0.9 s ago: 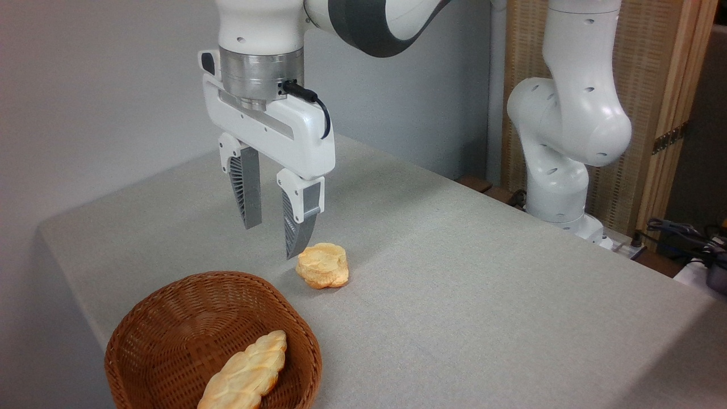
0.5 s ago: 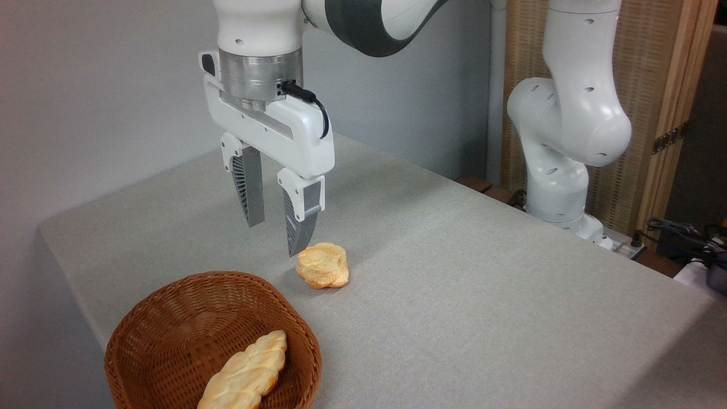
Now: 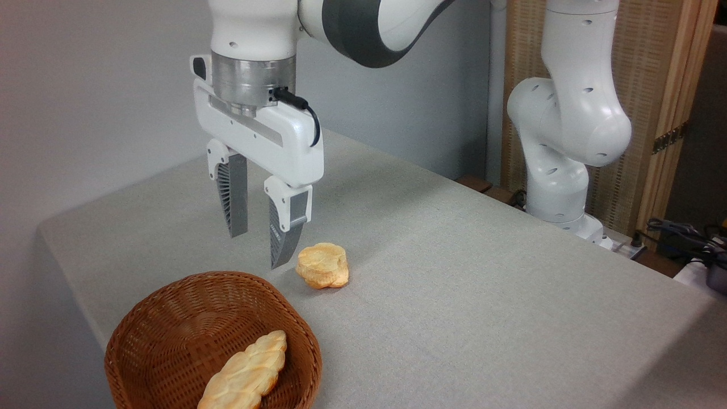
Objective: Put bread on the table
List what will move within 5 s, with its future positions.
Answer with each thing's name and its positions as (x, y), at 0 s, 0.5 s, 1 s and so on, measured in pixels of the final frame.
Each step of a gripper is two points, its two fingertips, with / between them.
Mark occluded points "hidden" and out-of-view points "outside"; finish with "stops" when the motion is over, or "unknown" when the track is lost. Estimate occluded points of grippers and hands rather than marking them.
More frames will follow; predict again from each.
long braided bread: (242, 377) (242, 377) (240, 378) (232, 382) (233, 374) (245, 319) (257, 265) (294, 273) (331, 281) (340, 295) (343, 301)
robot gripper: (239, 235)/(279, 267) (243, 310)/(292, 340) (225, 357)/(281, 387) (222, 369)/(275, 396) (229, 359)/(261, 378) (242, 300)/(266, 316) (256, 241)/(271, 253) (295, 251)/(312, 264) (335, 260)/(353, 274) (300, 234)/(331, 260) (275, 212)/(312, 242)

